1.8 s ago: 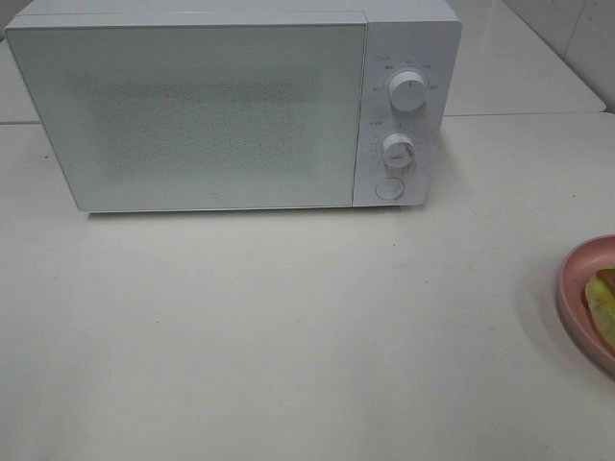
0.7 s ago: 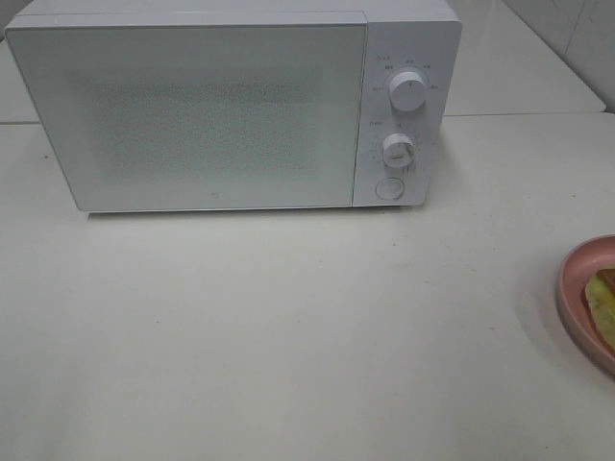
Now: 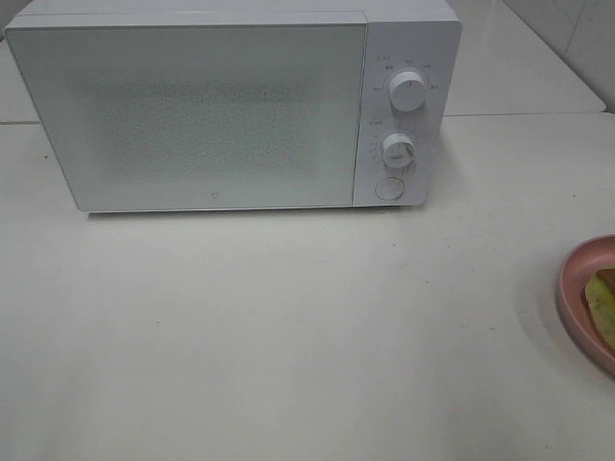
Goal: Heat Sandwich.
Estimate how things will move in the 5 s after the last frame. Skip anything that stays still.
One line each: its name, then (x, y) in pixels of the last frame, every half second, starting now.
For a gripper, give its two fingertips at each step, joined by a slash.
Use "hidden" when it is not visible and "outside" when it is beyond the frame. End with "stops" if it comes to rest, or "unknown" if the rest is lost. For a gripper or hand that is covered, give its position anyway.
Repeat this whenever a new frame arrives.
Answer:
black robot gripper: outside outside (538, 111)/(548, 107) (467, 141)/(478, 139) (410, 183)/(419, 182) (400, 194)/(410, 194) (413, 177)/(421, 171) (428, 186)/(432, 188) (428, 210)/(431, 216) (420, 215)/(423, 220) (405, 202)/(408, 207)

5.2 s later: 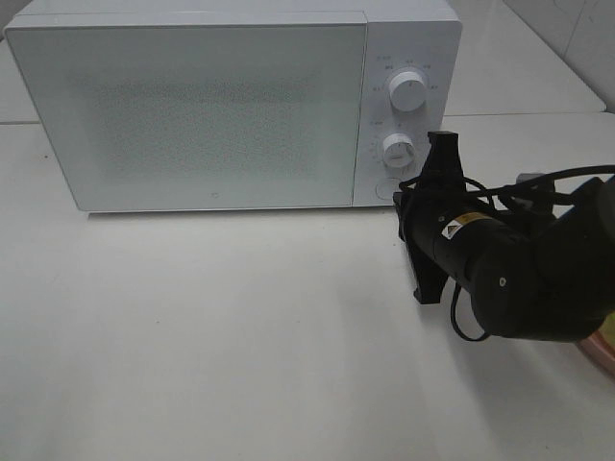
white microwave door: (199, 115) (199, 115) (199, 115) (199, 117) (188, 134) (142, 191) (95, 226) stops
black robot gripper: (398, 196)/(401, 202) (392, 186)/(394, 192) (390, 186)/(392, 192) (389, 185)/(391, 191) (388, 185)/(390, 190) (388, 185)/(390, 191) (388, 184)/(390, 190) (387, 187)/(389, 193) (398, 209)/(405, 217) (424, 250)/(442, 263) (451, 291)/(479, 308)

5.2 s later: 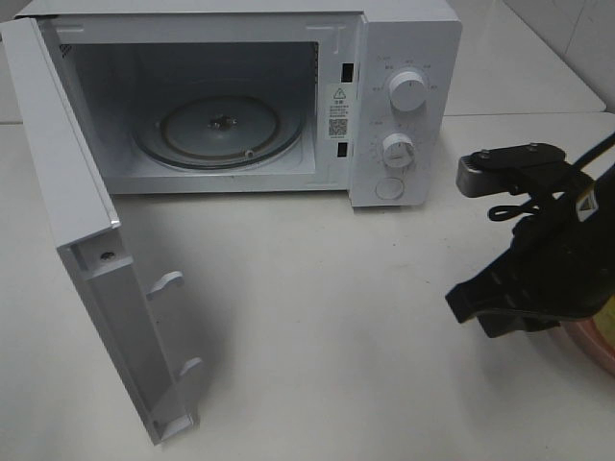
pink plate with sandwich: (613, 305) (613, 305) (613, 305) (613, 305) (613, 305) (613, 305) (613, 305) (613, 305) (613, 304) (613, 298) (613, 282)
black robot gripper: (461, 307)/(494, 327) (522, 318)/(563, 323) (557, 325)/(605, 312) (545, 337)/(600, 316) (533, 347)/(600, 320) (530, 353)/(603, 333) (545, 351)/(594, 334) (561, 346)/(586, 334) (575, 344)/(585, 335) (586, 346)/(595, 336) (588, 343)/(597, 332)

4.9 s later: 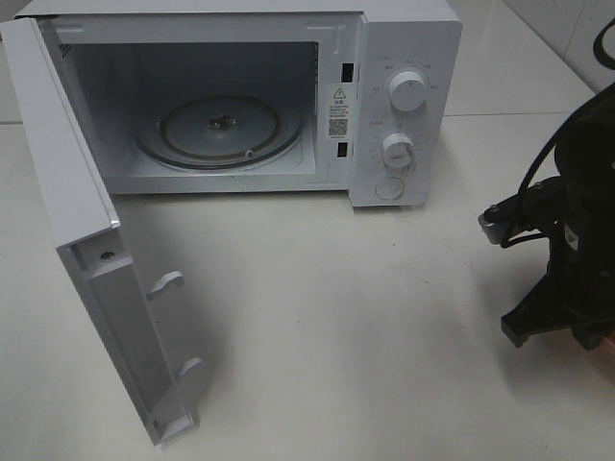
pink plate with sandwich: (613, 285) (613, 269) (600, 251) (568, 236) (528, 222) (482, 224) (433, 236) (381, 238) (341, 233) (309, 217) (280, 197)
black robot gripper: (586, 345)/(596, 334) (593, 334)/(602, 325) (586, 314)/(594, 303) (573, 292)/(579, 279) (558, 274)/(563, 260) (534, 268)/(539, 255) (503, 272)/(509, 259) (457, 271)/(464, 258) (416, 265)/(423, 251) (379, 245)/(386, 232) (344, 220)/(350, 208)

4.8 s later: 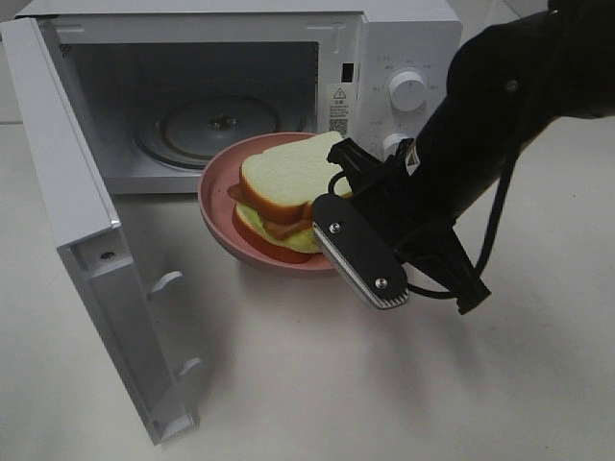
pink plate with sandwich: (292, 203) (263, 188) (236, 172) (219, 155) (211, 140) (203, 125) (198, 121) (204, 116) (212, 117) (220, 120) (224, 121)
black robot gripper: (357, 227)/(364, 214) (323, 210)/(329, 198) (292, 191)/(298, 180) (272, 172)/(277, 161) (262, 156)/(267, 145) (252, 141)/(257, 130) (243, 136)/(248, 125) (244, 133)/(248, 123) (246, 140)/(251, 121) (249, 149)/(253, 120) (255, 154)/(259, 119)

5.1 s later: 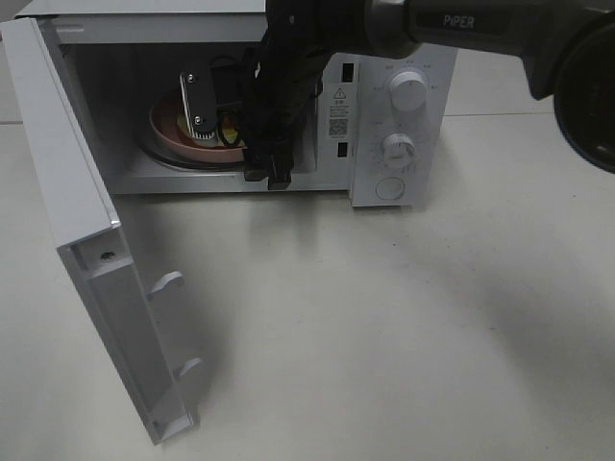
black robot gripper: (257, 154)/(261, 118) (276, 158)/(281, 121) (304, 178)/(309, 138) (328, 202)/(337, 165) (374, 241)/(391, 206) (454, 270)/(480, 235) (578, 294)/(591, 279) outside outside outside outside

